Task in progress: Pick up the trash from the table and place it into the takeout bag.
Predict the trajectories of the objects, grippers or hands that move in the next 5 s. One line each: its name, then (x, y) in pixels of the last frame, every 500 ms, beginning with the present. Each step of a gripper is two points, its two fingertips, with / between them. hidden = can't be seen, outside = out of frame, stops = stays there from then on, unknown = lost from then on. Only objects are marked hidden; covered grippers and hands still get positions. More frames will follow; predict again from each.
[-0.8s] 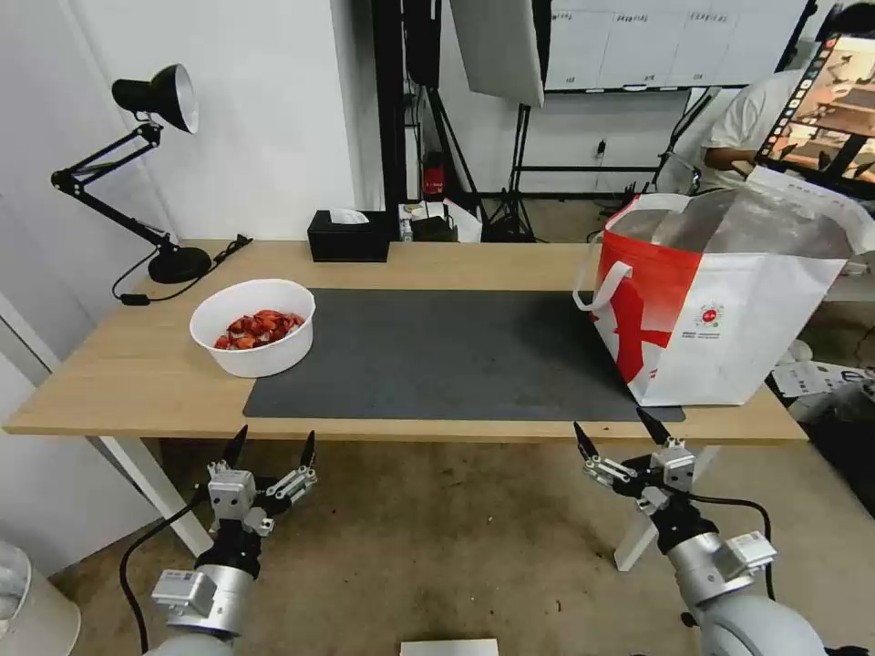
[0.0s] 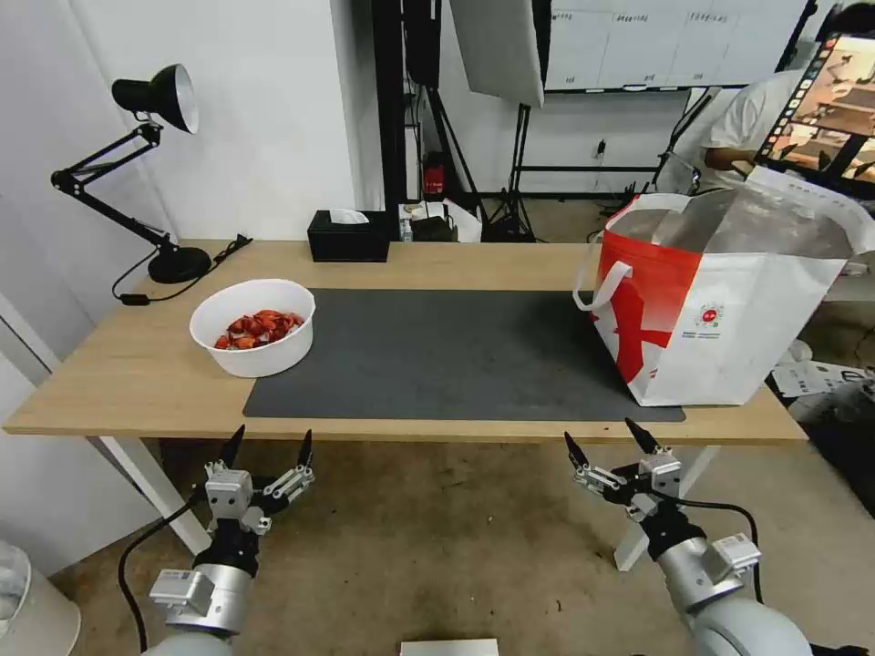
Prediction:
white bowl of crayfish shells: (253, 328) (253, 328) (253, 328) (253, 328) (253, 328) (255, 328) (260, 318) (268, 294) (286, 264) (365, 226) (525, 139)
robot's left gripper: (241, 431)/(310, 434) (183, 356)/(257, 353) (136, 321)/(195, 298) (169, 341)/(222, 318) (182, 341)/(216, 323) (199, 336)/(204, 333) (207, 333)/(208, 333) (210, 281)/(211, 281) (224, 241)/(224, 241) (294, 212)/(294, 212) (470, 103)/(470, 103)

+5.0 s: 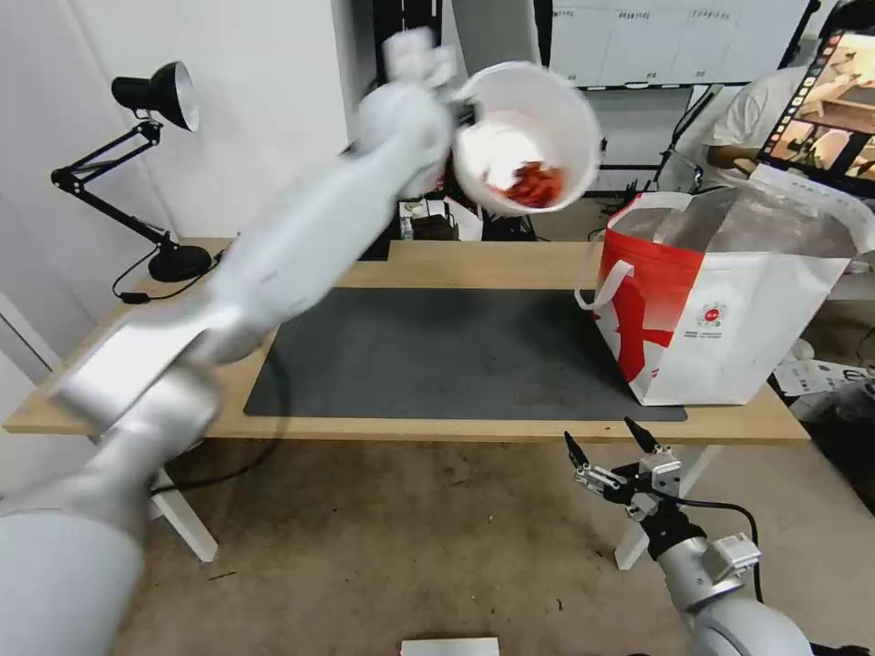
white bowl of crayfish shells: (525, 139) (640, 153) (655, 163) (676, 166) (692, 175) (685, 212) hidden hidden hidden hidden hidden
robot's left gripper: (470, 103)/(470, 103) (576, 117)/(577, 117) (590, 126)/(590, 126) (603, 112)/(604, 112) (643, 137)/(643, 137) (656, 155)/(660, 156) (657, 174)/(685, 183) (639, 171)/(704, 188) (562, 165)/(627, 184) (407, 217)/(465, 229) (273, 302)/(336, 309)

